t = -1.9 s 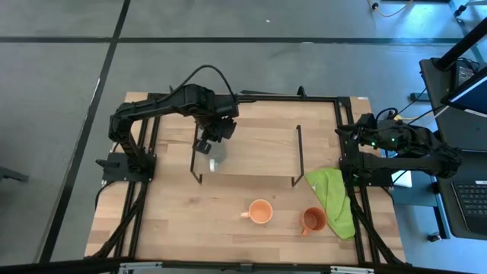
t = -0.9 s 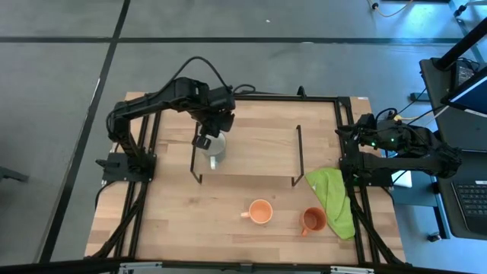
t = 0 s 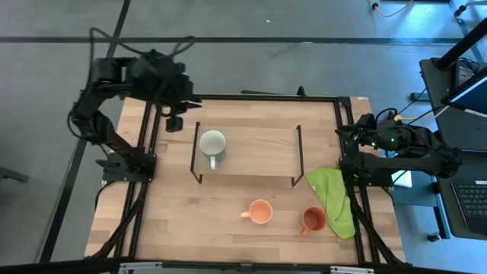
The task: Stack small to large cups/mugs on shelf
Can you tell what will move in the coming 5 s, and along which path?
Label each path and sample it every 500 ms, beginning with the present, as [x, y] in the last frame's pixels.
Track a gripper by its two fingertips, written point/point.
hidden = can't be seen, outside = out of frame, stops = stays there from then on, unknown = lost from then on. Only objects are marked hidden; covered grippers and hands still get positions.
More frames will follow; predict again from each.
robot's left gripper: [201, 103]/[201, 107] [187, 96]/[187, 99] [191, 99]/[192, 102] [213, 146]/[212, 149] [209, 162]/[208, 165] [201, 176]/[200, 180] [194, 179]/[193, 182] stops
robot's right gripper: [335, 131]/[337, 128] [335, 131]/[337, 128] [334, 132]/[337, 128] [319, 147]/[320, 143] [311, 156]/[310, 152] [320, 171]/[320, 167] [327, 187]/[329, 184] [324, 212]/[325, 208] [322, 217]/[323, 213] [321, 211]/[322, 207] [319, 215]/[321, 210]

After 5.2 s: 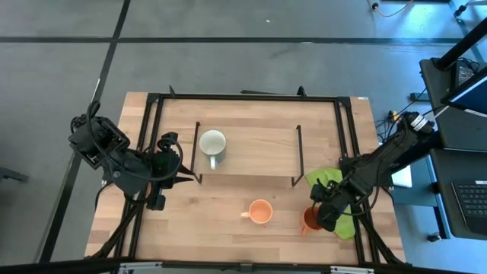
robot's left gripper: [193, 175]/[193, 179] [193, 175]/[193, 179] [197, 177]/[197, 181] [197, 177]/[197, 180] [202, 169]/[201, 173] [205, 166]/[204, 170] [211, 164]/[210, 168] [217, 158]/[216, 163] stops

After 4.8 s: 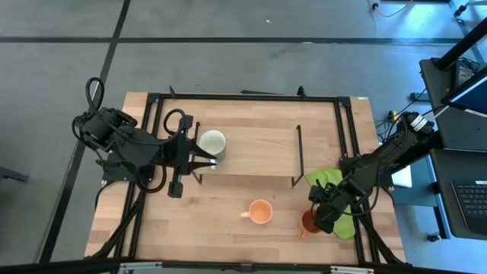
terracotta mug: [310, 222] [310, 223] [309, 225] [308, 227] [308, 226] [309, 225] [303, 221] [289, 205] [267, 178] [258, 155] [255, 155]
robot's left gripper: [216, 159]/[216, 163] [216, 160]/[215, 164] [216, 160]/[216, 164] [216, 160]/[216, 164] [216, 160]/[216, 164] [216, 160]/[216, 164] [216, 160]/[216, 164] [215, 159]/[215, 163] [215, 159]/[215, 163] [212, 157]/[211, 161] [206, 161]/[206, 164]
robot's right gripper: [316, 218]/[318, 214] [316, 218]/[318, 214] [313, 221]/[314, 217] [311, 220]/[313, 216] [311, 219]/[313, 215] [311, 218]/[311, 217] [304, 213]/[305, 212] [291, 193]/[291, 191] [263, 163]/[263, 161] [261, 144]/[261, 143] [255, 145]/[255, 143]

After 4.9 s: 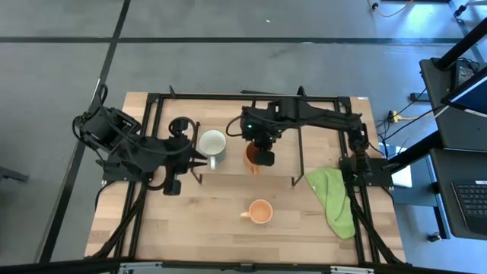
terracotta mug: [256, 156] [251, 150] [253, 149] [251, 152] [251, 151] [251, 150] [251, 150] [250, 150] stops
robot's right gripper: [256, 146]/[257, 145] [252, 140]/[252, 139] [253, 140]/[253, 139] [251, 143]/[251, 140] [248, 138]/[248, 135] [248, 130]/[248, 127] [265, 125]/[265, 125] [270, 136]/[270, 136] [259, 144]/[259, 144] [261, 121]/[262, 121] [293, 152]/[293, 152]

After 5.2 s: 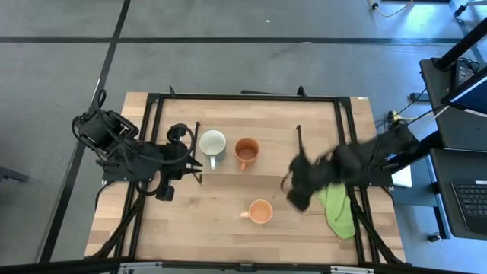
light peach mug: [259, 212] [259, 212] [258, 212] [257, 212] [257, 212] [259, 214] [261, 216] [261, 218] [274, 208] [275, 171] [279, 161]
robot's left gripper: [202, 167]/[201, 171] [199, 173]/[198, 177] stops
robot's right gripper: [298, 188]/[299, 188] [277, 207]/[282, 205] [273, 210]/[278, 208] [268, 212]/[273, 210] [266, 215]/[271, 214] [266, 215]/[271, 213] [271, 212]/[272, 212] [271, 212]/[271, 212] [280, 197]/[281, 197] [281, 160]/[281, 160] [282, 150]/[282, 150]

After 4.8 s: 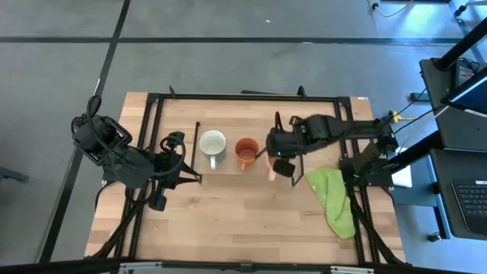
robot's left gripper: [199, 176]/[198, 180] [199, 175]/[198, 179] [200, 172]/[199, 176] [201, 171]/[200, 175] [201, 171]/[200, 175] [198, 172]/[197, 176] [196, 163]/[195, 167] [171, 157]/[170, 160] [160, 162]/[158, 166] [132, 149]/[129, 152] [157, 149]/[155, 152]
robot's right gripper: [281, 149]/[281, 148] [282, 148]/[282, 147] [281, 147]/[281, 146] [279, 147]/[279, 145] [279, 147]/[279, 145] [274, 135]/[275, 132] [283, 145]/[283, 143] [331, 152]/[328, 150] [345, 164]/[342, 161] [355, 162]/[352, 159] [333, 166]/[331, 164]

